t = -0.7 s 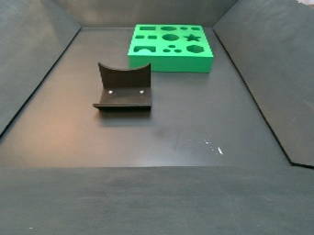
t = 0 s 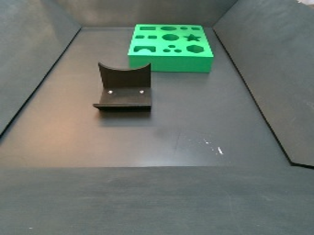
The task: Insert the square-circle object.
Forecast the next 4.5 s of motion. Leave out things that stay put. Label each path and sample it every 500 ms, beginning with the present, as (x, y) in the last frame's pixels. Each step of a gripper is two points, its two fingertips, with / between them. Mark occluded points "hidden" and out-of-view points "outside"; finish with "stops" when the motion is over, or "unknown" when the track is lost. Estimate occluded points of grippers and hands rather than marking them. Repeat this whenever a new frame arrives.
red square-circle peg: hidden hidden (173, 2) (180, 3) (190, 8) (194, 12) (191, 15) (189, 19) (190, 20) (192, 21)
robot gripper: outside outside outside outside outside (193, 8)/(192, 6) (189, 13)/(188, 10) (187, 19)/(187, 16) (188, 21)/(188, 18) (189, 23)/(189, 20)

